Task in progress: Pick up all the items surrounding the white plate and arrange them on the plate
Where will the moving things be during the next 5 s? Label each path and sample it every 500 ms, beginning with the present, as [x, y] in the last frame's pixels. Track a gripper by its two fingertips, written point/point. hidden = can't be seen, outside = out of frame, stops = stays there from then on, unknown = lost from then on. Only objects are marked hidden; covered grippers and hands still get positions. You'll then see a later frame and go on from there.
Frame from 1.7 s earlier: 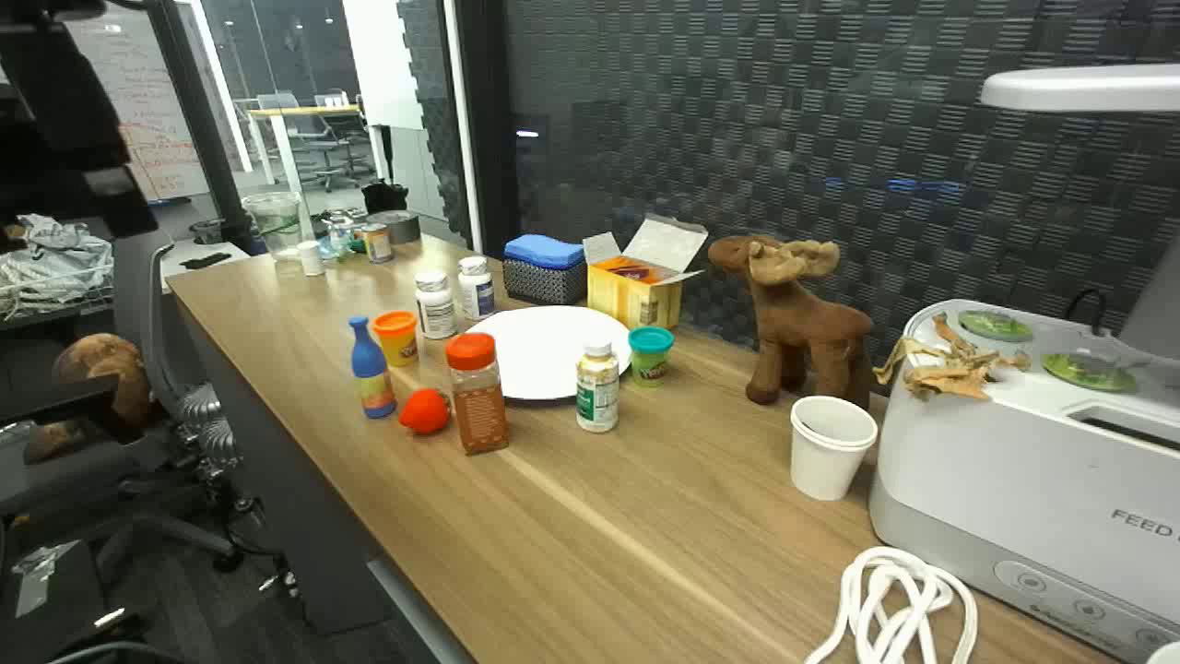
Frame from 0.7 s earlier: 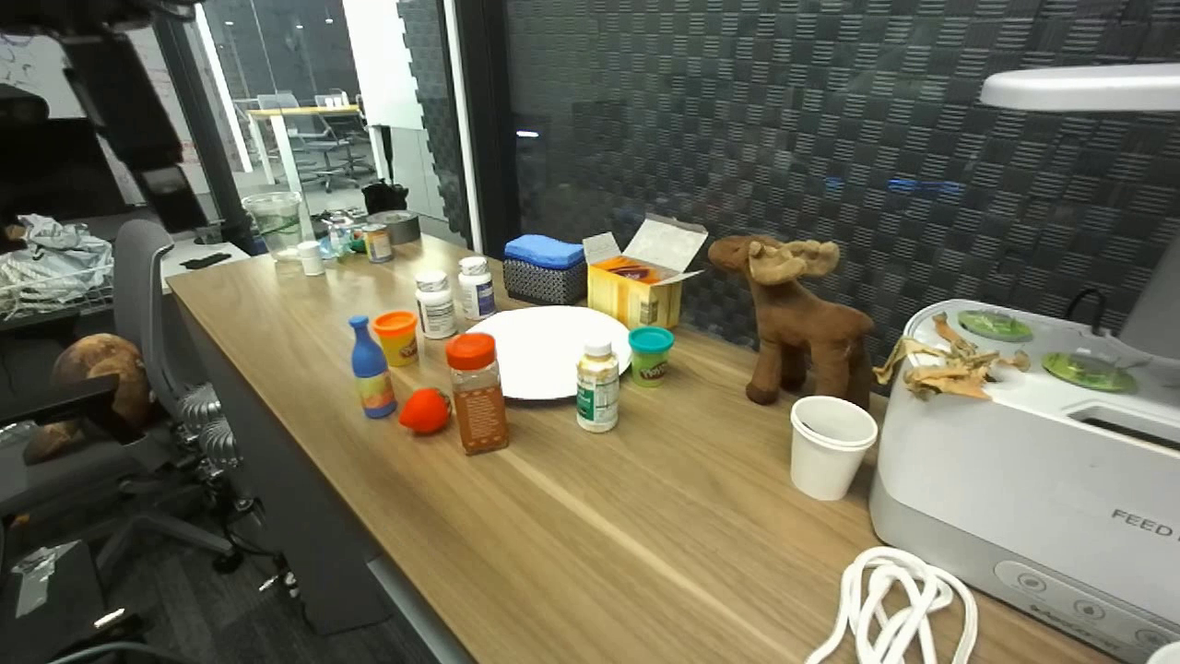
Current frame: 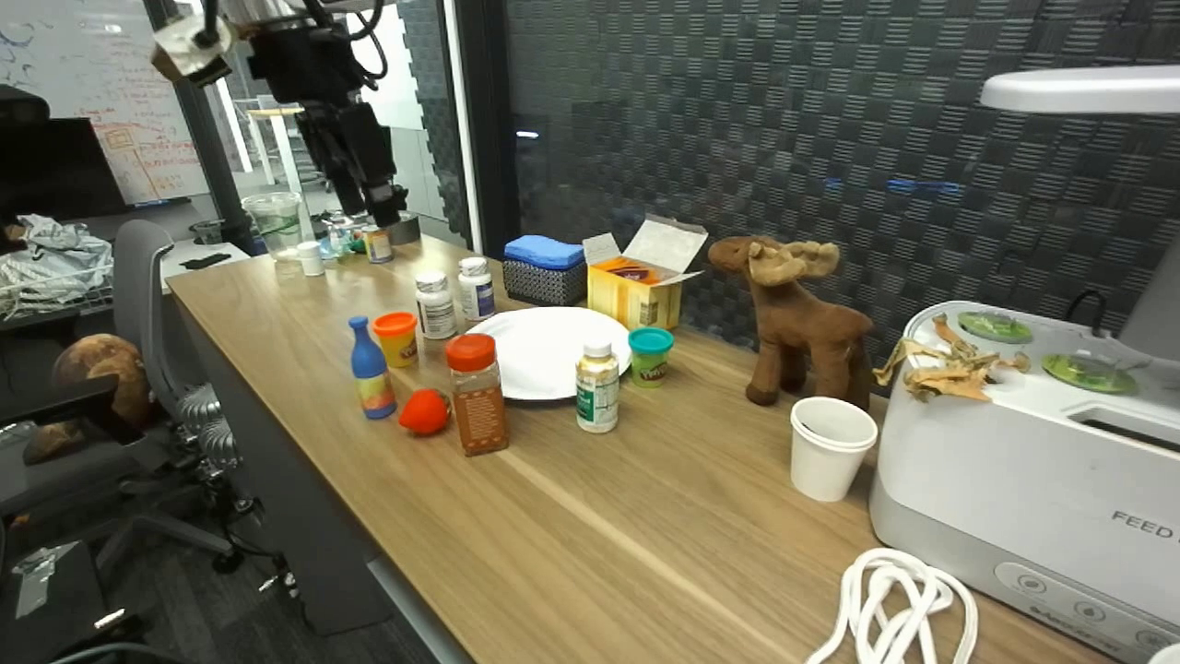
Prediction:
white bottle with purple label: [476, 288] [476, 288] [476, 288] [476, 288] [476, 288] [471, 286] [487, 255] [507, 238] [532, 277] [546, 300] [551, 314]
gripper: [390, 222]/[358, 213] [427, 222]/[397, 210] [450, 252]/[422, 241] [475, 261]/[447, 250] [482, 274]/[460, 262] [470, 274]/[457, 268] [475, 242]/[463, 237] [505, 222]/[492, 216] [531, 265]/[520, 257] [545, 286]/[535, 276] [551, 307]/[543, 294]

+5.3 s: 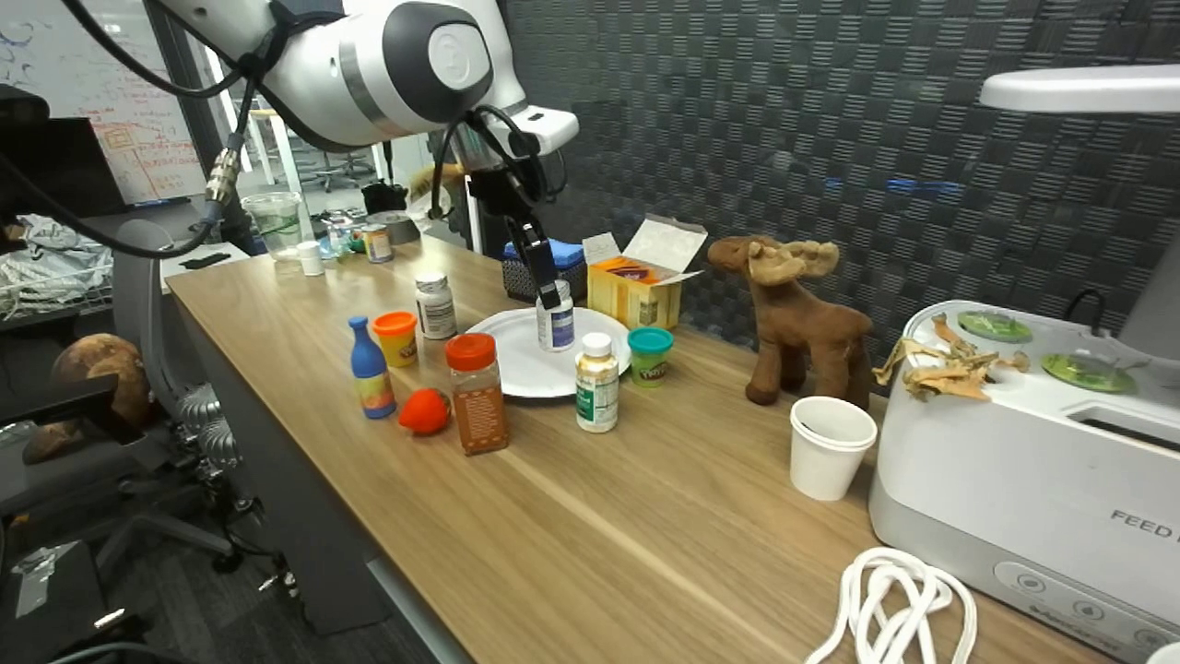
white bottle with grey label: [435, 306] [435, 306] [435, 306] [435, 306] [435, 306] [442, 305] [468, 278] [490, 268] [499, 292] [501, 304] [502, 309]
white plate: [546, 352] [546, 352] [546, 352] [546, 352] [546, 352] [546, 352] [546, 352] [546, 352] [546, 352] [530, 355] [520, 356]
gripper: [553, 306]/[545, 293] [538, 281]/[519, 260] [483, 245]/[465, 226] [433, 279]/[418, 258] [430, 288]/[419, 270] [433, 289]/[426, 279] [465, 250]/[457, 242] [491, 250]/[484, 241] [494, 276]/[488, 266] [495, 287]/[489, 276] [498, 295]/[492, 283]

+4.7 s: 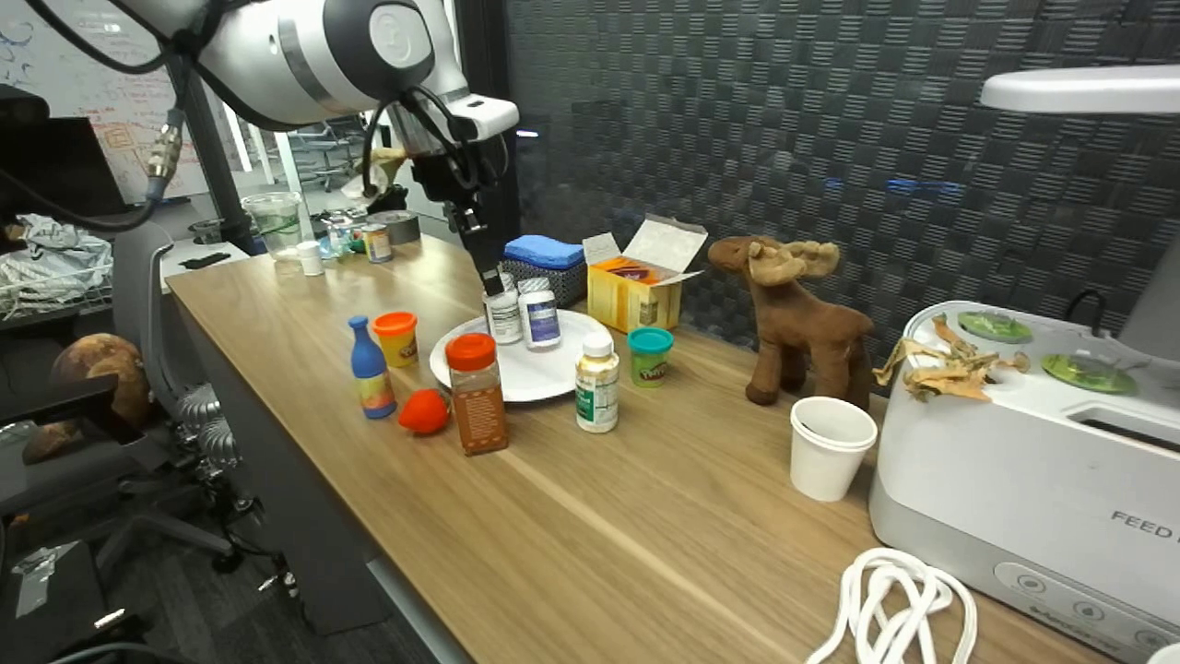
green Play-Doh tub with teal lid: [649, 356] [649, 356] [649, 356] [649, 356] [649, 356] [649, 356] [649, 356] [649, 356] [648, 356] [649, 343] [627, 301]
gripper: [496, 292]/[491, 281] [498, 296]/[492, 282] [498, 280]/[485, 256] [493, 197]/[475, 188] [523, 224]/[496, 217] [589, 280]/[544, 262] [626, 318]/[576, 297] [663, 336]/[610, 316] [674, 357]/[621, 337] [674, 355]/[641, 345] [658, 293]/[625, 291]

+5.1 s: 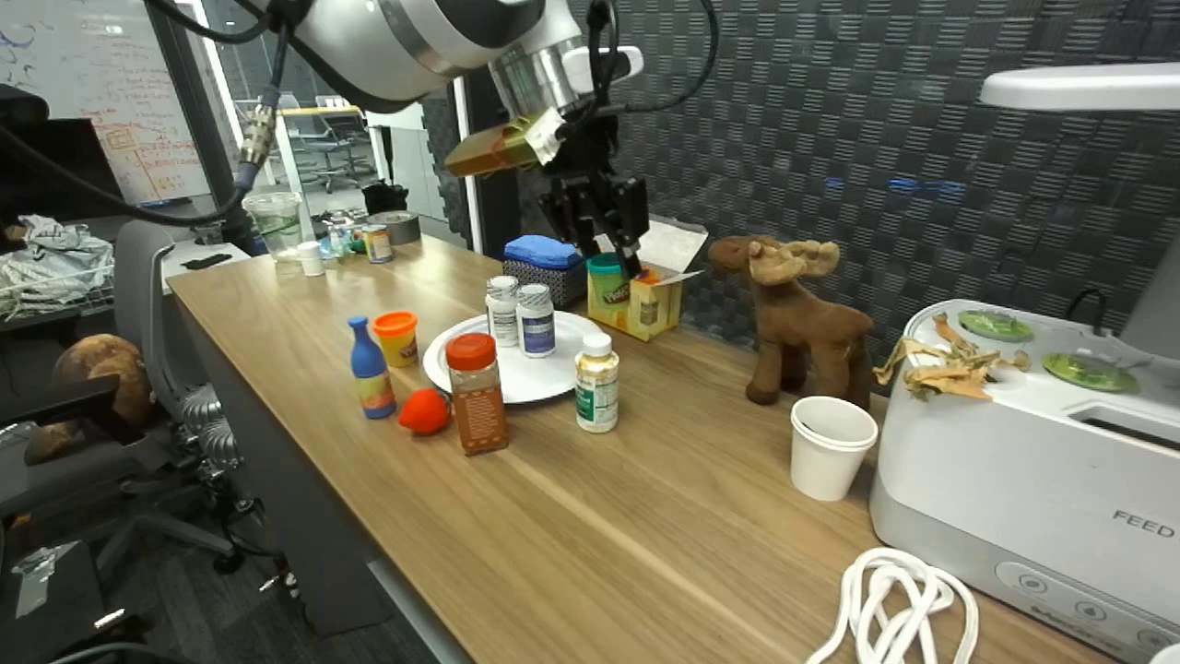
green Play-Doh tub with teal lid: [610, 284] [535, 301] [511, 326] [523, 330] [541, 332] [555, 336] [559, 343] stops
gripper: [636, 277]/[604, 276] [556, 298]/[528, 292] [533, 327]/[508, 315] [541, 330]/[518, 318] [555, 337]/[534, 325] [573, 333]/[552, 321] [574, 330]/[544, 313] [576, 325]/[541, 304] [594, 290]/[558, 271] [590, 263]/[561, 251] [570, 315]/[550, 290]

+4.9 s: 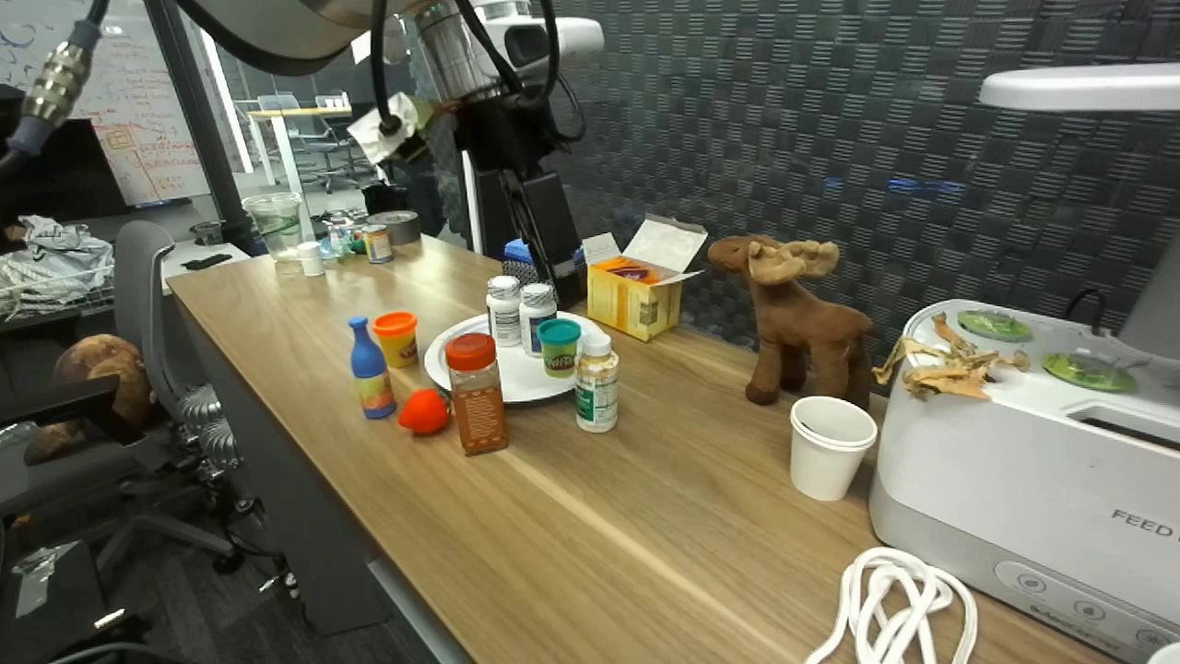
vitamin bottle with green label: [597, 384] [597, 384] [599, 384] [602, 384] [602, 359] [571, 308] [534, 292] [509, 309] [488, 325] [497, 325] [505, 325]
gripper: [574, 299]/[551, 279] [582, 344]/[563, 311] [598, 364]/[580, 330] [602, 364]/[594, 350] [605, 349]/[597, 337] [577, 270]/[569, 264] [504, 263]/[497, 259] [473, 285]/[465, 281] [486, 305]/[477, 299] [498, 305]/[489, 297] [504, 307]/[496, 299]

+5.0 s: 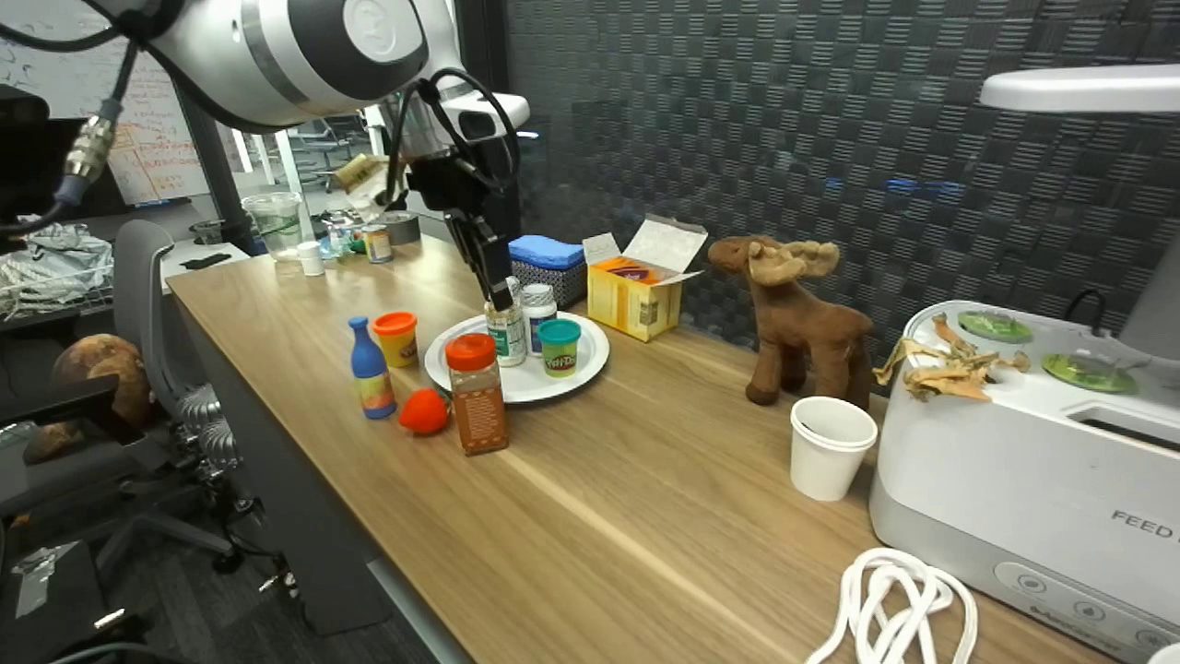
spice jar with red lid: [478, 395] [478, 395] [478, 395] [478, 395] [478, 395] [478, 395] [478, 395] [478, 395] [478, 395] [475, 393] [468, 371]
gripper: [504, 307]/[496, 299] [511, 305]/[502, 297] [515, 303]/[505, 295] [520, 297]/[492, 283] [529, 266]/[496, 254] [487, 253]/[463, 241] [410, 288]/[412, 264] [438, 342]/[443, 304] [459, 372]/[461, 325] [474, 366]/[472, 340] [465, 351]/[462, 328]

